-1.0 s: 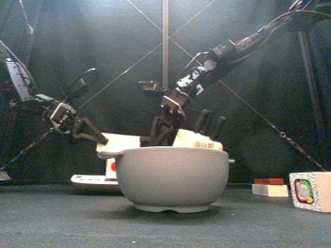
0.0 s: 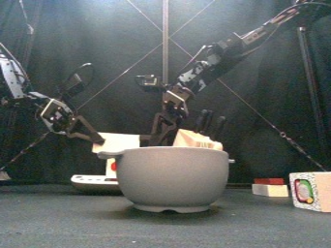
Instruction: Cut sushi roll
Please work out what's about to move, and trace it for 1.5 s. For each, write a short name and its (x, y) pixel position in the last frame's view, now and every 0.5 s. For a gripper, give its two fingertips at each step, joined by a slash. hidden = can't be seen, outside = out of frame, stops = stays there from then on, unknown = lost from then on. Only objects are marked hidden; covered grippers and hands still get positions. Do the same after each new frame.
left gripper: (103, 142)/(104, 141) (103, 149)/(105, 147) stops

